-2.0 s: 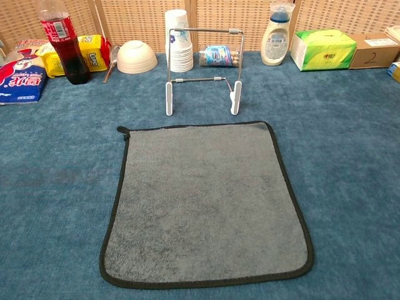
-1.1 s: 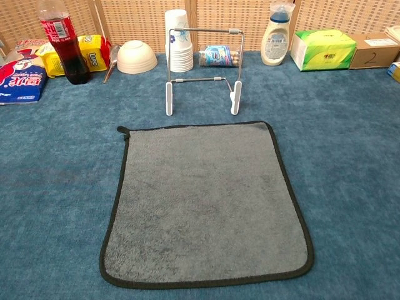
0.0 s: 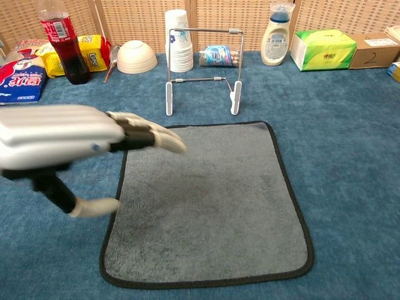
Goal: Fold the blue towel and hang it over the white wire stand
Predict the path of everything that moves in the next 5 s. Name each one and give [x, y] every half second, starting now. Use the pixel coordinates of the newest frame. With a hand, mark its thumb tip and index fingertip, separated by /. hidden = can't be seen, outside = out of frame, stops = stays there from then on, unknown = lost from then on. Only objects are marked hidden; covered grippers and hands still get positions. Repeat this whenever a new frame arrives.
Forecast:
left robot hand: [119, 204]/[186, 151] [161, 254]/[223, 201] [177, 268]/[237, 214] [194, 280]/[253, 230] [201, 273]/[258, 226] [205, 263]/[258, 214] [211, 273]/[268, 224] [217, 262]/[270, 212] [210, 260]/[242, 232] [214, 268]/[253, 232] [218, 255]/[251, 222]

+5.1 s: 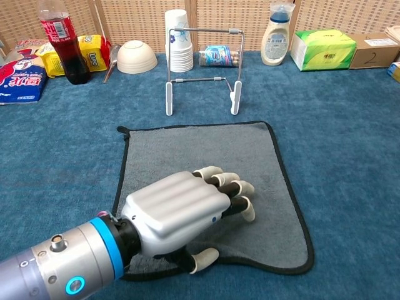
blue and grey towel: [207, 201] [207, 200] [207, 201] [208, 199] [208, 198] [208, 194] [206, 183] [204, 173] [202, 167] [203, 159] [204, 155]
left robot hand: [219, 253]/[251, 221] [218, 251]/[248, 219] [221, 268]/[254, 235] [222, 253]/[247, 225] [221, 247]/[229, 236] [220, 235]/[221, 227] [218, 191]/[220, 184] [216, 164]/[218, 158] [212, 152]/[214, 146] [212, 141]/[213, 136] [214, 137]/[215, 132]

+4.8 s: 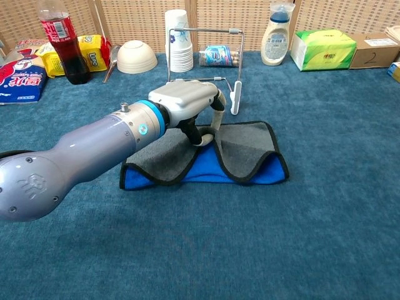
left robot hand: [213, 137]/[214, 132] [215, 137]/[216, 132] [212, 142]/[227, 122] [216, 141]/[233, 117] [204, 141]/[222, 118] [163, 159]/[186, 133] [149, 174]/[174, 146] [152, 177]/[175, 149] [162, 170]/[173, 156] [158, 157]/[159, 152] [147, 138]/[147, 132]

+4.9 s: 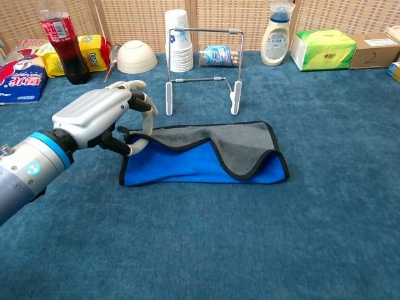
left robot hand: [148, 141]/[148, 135] [146, 129]/[146, 122] [139, 129]/[139, 120] [136, 133]/[144, 119] [136, 132]/[147, 108] [135, 134]/[147, 111] [134, 133]/[146, 111] [138, 131]/[150, 109] [144, 130]/[155, 110] [143, 128]/[155, 108] [142, 124]/[154, 104]

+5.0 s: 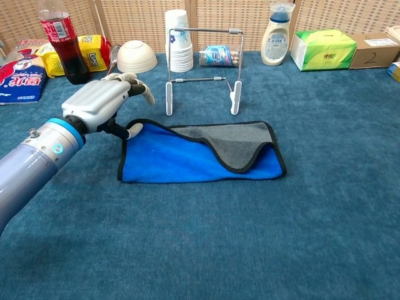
left robot hand: [142, 124]/[154, 104] [146, 124]/[158, 101] [92, 115]/[109, 85] [26, 107]/[44, 70] outside outside outside outside outside outside outside
right robot hand: outside outside outside outside [382, 140]/[347, 83] [339, 153]/[298, 100] [291, 163]/[252, 115] [262, 163]/[225, 119] [263, 167]/[225, 127] [262, 167]/[223, 128] [254, 165]/[215, 123]

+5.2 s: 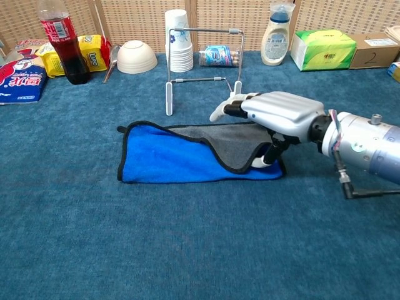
right robot hand: [251, 163]/[211, 120] [257, 151]/[222, 107] [261, 148]/[231, 103] [253, 153]/[221, 106] [252, 145]/[225, 100] [268, 136]/[246, 94] [275, 139]/[255, 97] [270, 146]/[245, 100] [263, 142]/[238, 97] [265, 135]/[245, 100] [263, 132]/[254, 116]

